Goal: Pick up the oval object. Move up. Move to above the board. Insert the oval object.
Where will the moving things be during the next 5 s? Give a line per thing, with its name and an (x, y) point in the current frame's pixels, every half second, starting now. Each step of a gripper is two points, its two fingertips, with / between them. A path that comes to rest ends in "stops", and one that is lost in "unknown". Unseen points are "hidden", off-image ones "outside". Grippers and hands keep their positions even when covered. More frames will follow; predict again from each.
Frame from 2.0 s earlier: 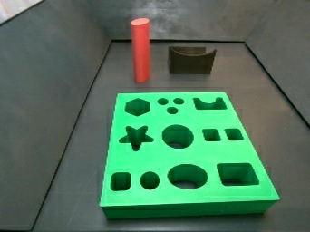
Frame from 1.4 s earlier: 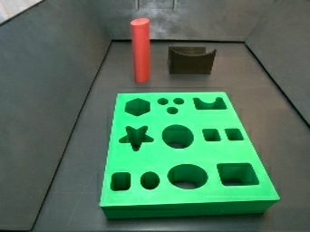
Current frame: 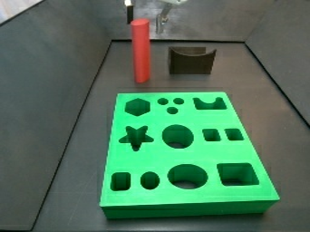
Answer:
red oval peg: (141, 50) (140, 49) (139, 49) (140, 48) (141, 40) (140, 23) (136, 6) (135, 0) (139, 0) (149, 0) (147, 0)
gripper: (159, 33)/(133, 25) (154, 44)/(130, 34) (147, 42)/(136, 37) (148, 41)/(137, 36) (149, 32)/(138, 28) (149, 14)/(136, 10) outside outside outside outside outside

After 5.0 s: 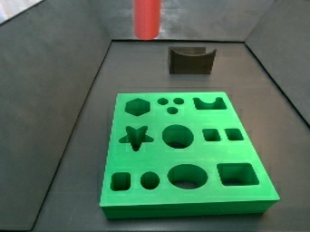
red oval peg: (147, 0) (144, 1) (143, 7) (143, 16) (147, 35) (148, 51) (158, 77) (164, 88) (170, 93) (179, 98) (188, 103)
gripper: outside outside outside outside (154, 13)/(145, 4) (153, 36)/(150, 24) (161, 76)/(162, 57) (164, 86)/(165, 66) (169, 94)/(168, 73) (192, 91)/(184, 71) (205, 97)/(194, 77)

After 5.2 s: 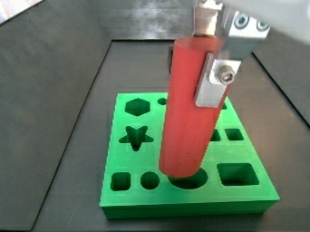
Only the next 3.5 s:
red oval peg: (192, 105) (195, 117) (201, 125) (203, 127) (203, 128) (204, 130) (206, 137) (207, 140)
gripper: (206, 101)/(195, 81) (209, 112)/(197, 93) (214, 123)/(201, 103) (227, 120)/(209, 101) (221, 117)/(211, 99) (218, 128)/(209, 109) (219, 139)/(212, 119) (218, 139)/(212, 119)

